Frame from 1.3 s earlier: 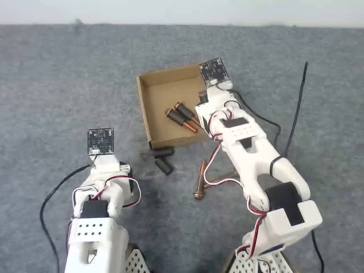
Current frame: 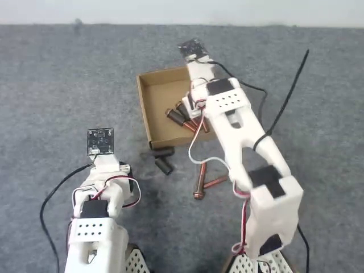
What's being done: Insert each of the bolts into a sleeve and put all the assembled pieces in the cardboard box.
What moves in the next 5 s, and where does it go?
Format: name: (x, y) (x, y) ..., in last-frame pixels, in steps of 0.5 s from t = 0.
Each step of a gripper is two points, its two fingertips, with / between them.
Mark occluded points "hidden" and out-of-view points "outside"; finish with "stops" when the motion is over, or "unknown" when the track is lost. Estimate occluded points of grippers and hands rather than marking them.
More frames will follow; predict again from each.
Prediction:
black sleeve: (164, 165) (164, 165) (164, 165) (164, 165) (165, 165) (165, 165) (176, 169) (210, 177) (257, 182) (277, 182) (278, 185)
left gripper: (113, 170)/(120, 170) (111, 170)/(118, 170) (109, 170)/(116, 169) (107, 170)/(114, 169) (107, 167)/(113, 166) (106, 164)/(112, 163) stops
right gripper: (192, 112)/(203, 107) (183, 133)/(195, 126) (175, 155)/(188, 146) (167, 176)/(180, 165) (164, 172)/(175, 163) (161, 169)/(171, 162) (171, 171)/(180, 165) (204, 178)/(214, 173) (252, 180)/(263, 179) (272, 179)/(282, 181) (273, 182)/(283, 184)

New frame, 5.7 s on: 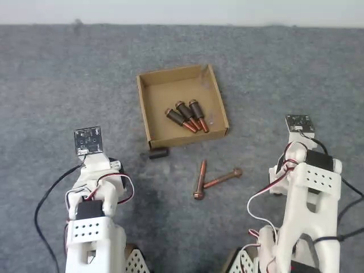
left gripper: (105, 163)/(112, 162) (105, 163)/(112, 162) (108, 162)/(115, 160) (108, 162)/(115, 160) (108, 162)/(115, 160) (108, 162)/(115, 160) (108, 162)/(115, 160) (126, 151)/(134, 151) (175, 157)/(182, 162) (196, 162)/(203, 171) (207, 166)/(215, 177)
right gripper: (274, 183)/(284, 185) (273, 183)/(284, 184) (273, 184)/(284, 185) (272, 184)/(283, 185) (271, 185)/(282, 187) (272, 184)/(283, 186) (274, 183)/(285, 184) (281, 182)/(292, 185) (283, 182)/(293, 184) (285, 181)/(295, 184) (287, 181)/(298, 185)

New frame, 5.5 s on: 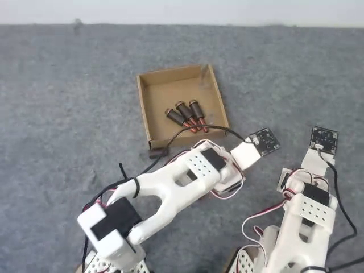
black sleeve: hidden hidden hidden hidden hidden hidden (283, 148) (271, 116) (252, 97) (229, 95) (204, 99)
copper bolt: hidden hidden hidden hidden hidden (133, 146) (87, 171) (89, 171) (89, 171) (91, 171) (93, 170)
left gripper: (219, 169)/(227, 183) (223, 171)/(229, 181) (226, 172)/(230, 179) (217, 164)/(222, 171) (186, 144)/(192, 148) (130, 136)/(137, 137) (78, 163)/(85, 159) (80, 163)/(87, 160) (80, 163)/(87, 160) (82, 162)/(88, 159) (83, 161)/(90, 159)
right gripper: (289, 181)/(300, 185) (289, 181)/(300, 185) (289, 181)/(300, 185) (289, 181)/(300, 185) (289, 180)/(300, 184) (286, 172)/(297, 175) (277, 147)/(289, 148) (265, 114)/(278, 114) (245, 94)/(259, 93) (222, 94)/(235, 91) (197, 99)/(210, 95)

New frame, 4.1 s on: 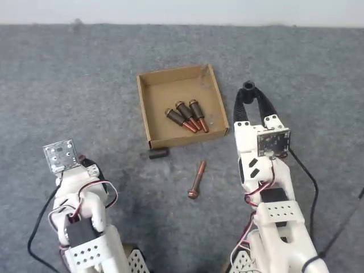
black sleeve: (249, 93) (224, 96) (199, 99) (184, 109) (184, 129) (183, 144) (183, 145) (181, 146) (179, 147) (178, 149) (177, 150)
copper bolt: (89, 171) (91, 171) (93, 170) (96, 168) (100, 163) (105, 150) (121, 114) (157, 121) (161, 124) (166, 126) (168, 130)
left gripper: (80, 163)/(87, 160) (82, 162)/(89, 159) (84, 161)/(91, 159) (86, 159)/(93, 156) (90, 155)/(97, 152) (94, 143)/(102, 140) (108, 108)/(119, 108) (145, 112)/(157, 113) (150, 114)/(161, 114) (155, 115)/(166, 116) (157, 118)/(168, 119)
right gripper: (241, 90)/(255, 89) (217, 95)/(230, 92) (192, 100)/(205, 95) (177, 111)/(190, 105) (177, 131)/(190, 124) (177, 147)/(189, 140) (177, 148)/(189, 140) (175, 149)/(187, 142) (173, 151)/(185, 143) (171, 152)/(183, 144) (171, 153)/(182, 145)

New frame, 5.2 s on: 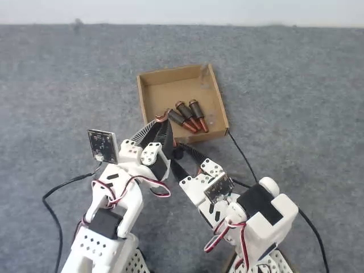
black sleeve: (177, 150) (178, 150) (179, 149) (182, 147) (183, 146) (185, 145) (188, 143) (193, 142) (198, 118) (205, 106) (206, 104)
copper bolt: (168, 131) (171, 136) (177, 143) (182, 147) (184, 149) (186, 148) (190, 147) (194, 144) (200, 119) (207, 108) (208, 108)
left gripper: (158, 119)/(168, 121) (159, 125)/(170, 126) (165, 133)/(176, 134) (168, 136)/(186, 138) (167, 135)/(189, 137) (159, 129)/(181, 130) (134, 133)/(150, 134) (98, 144)/(104, 146) (99, 160)/(105, 158) stops
right gripper: (171, 154)/(182, 145) (172, 154)/(183, 145) (173, 152)/(185, 144) (175, 150)/(188, 142) (177, 149)/(190, 141) (178, 148)/(191, 140) (182, 146)/(194, 138) (187, 143)/(200, 137) (192, 119)/(205, 114) (200, 108)/(211, 103) (201, 106)/(212, 102)

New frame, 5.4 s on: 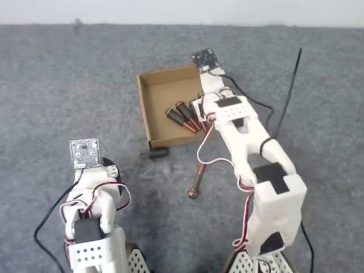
black sleeve: (159, 154) (159, 154) (159, 154) (159, 154) (159, 154) hidden hidden hidden hidden hidden (208, 150)
right gripper: (200, 106)/(211, 102) (200, 107)/(213, 104) (180, 135)/(193, 128) (169, 164)/(178, 151) (168, 169)/(175, 154) (168, 168)/(171, 152) (165, 165)/(165, 149) (161, 163)/(161, 147) (159, 158)/(159, 148) (170, 157)/(174, 148) (203, 152)/(212, 146)

